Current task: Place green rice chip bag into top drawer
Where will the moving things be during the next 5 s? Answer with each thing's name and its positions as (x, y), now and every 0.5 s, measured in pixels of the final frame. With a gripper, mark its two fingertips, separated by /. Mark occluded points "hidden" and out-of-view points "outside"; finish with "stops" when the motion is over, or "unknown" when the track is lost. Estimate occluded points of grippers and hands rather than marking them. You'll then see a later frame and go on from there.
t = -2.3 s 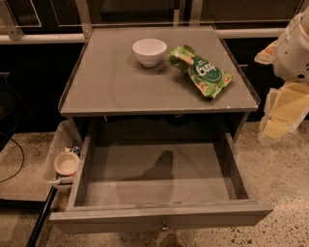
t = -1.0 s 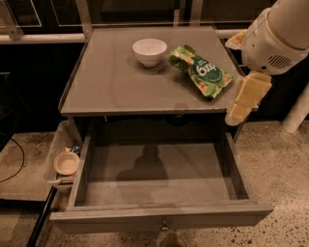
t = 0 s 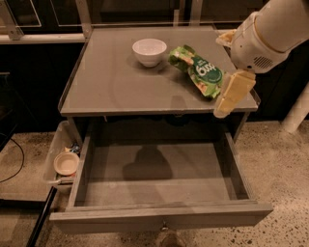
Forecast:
green rice chip bag: (200, 71) (200, 71) (200, 71) (200, 71) (200, 71) (200, 71) (199, 71) (198, 71) (196, 70) (194, 70) (192, 72)
robot gripper: (218, 115)/(216, 41) (212, 110)/(215, 41) (203, 100)/(215, 39) (195, 95)/(209, 39) (190, 92)/(205, 43) (188, 93)/(203, 48) (187, 89)/(200, 52) (186, 83)/(197, 57) (188, 77)/(195, 60) stops

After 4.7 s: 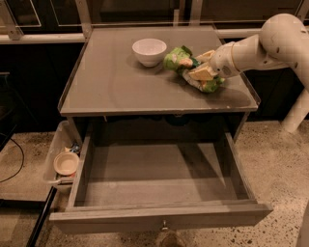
green rice chip bag: (194, 69) (191, 74) (192, 74) (197, 76) (208, 96) (215, 121) (215, 146) (211, 150) (201, 154) (189, 156) (182, 156)
robot gripper: (189, 74)/(195, 59) (188, 78)/(194, 62) (192, 79)/(196, 61) (199, 81)/(202, 62) (209, 101)/(209, 81) (216, 125)/(214, 106) (216, 150)/(212, 131) (212, 154)/(208, 136) (202, 159)/(199, 141) (191, 161)/(189, 144) (183, 162)/(182, 145)

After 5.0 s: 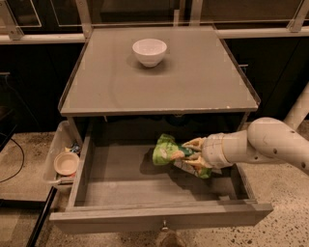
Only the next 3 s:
green rice chip bag: (182, 156) (176, 159) (173, 162) (173, 167) (174, 170) stops
robot gripper: (183, 162)/(182, 145) (178, 164)/(176, 148) (174, 166)/(173, 151) (175, 171)/(172, 155) (175, 181)/(171, 147) (188, 186)/(181, 130) (205, 185)/(193, 117)

